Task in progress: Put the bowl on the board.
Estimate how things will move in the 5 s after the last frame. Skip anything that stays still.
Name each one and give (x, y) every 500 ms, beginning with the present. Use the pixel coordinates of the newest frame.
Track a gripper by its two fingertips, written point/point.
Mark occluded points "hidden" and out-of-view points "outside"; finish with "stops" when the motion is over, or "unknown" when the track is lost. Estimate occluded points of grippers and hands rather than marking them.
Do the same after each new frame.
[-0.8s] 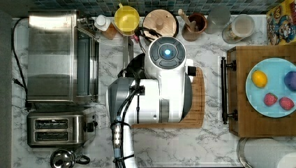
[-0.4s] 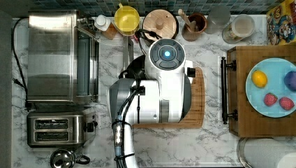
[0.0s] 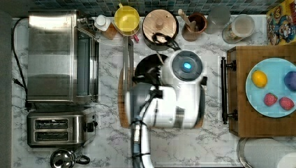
black bowl: (155, 74) (179, 94) (186, 98) (186, 97) (185, 95) stops
gripper: (170, 86)/(167, 82) (191, 109)/(190, 105) (198, 119)/(197, 115) (192, 116)/(192, 113) (191, 116)/(191, 113) (190, 120)/(187, 108) (191, 120)/(188, 108) (190, 122)/(187, 111) (189, 121)/(186, 110) (190, 122)/(188, 110) (189, 120)/(186, 108)

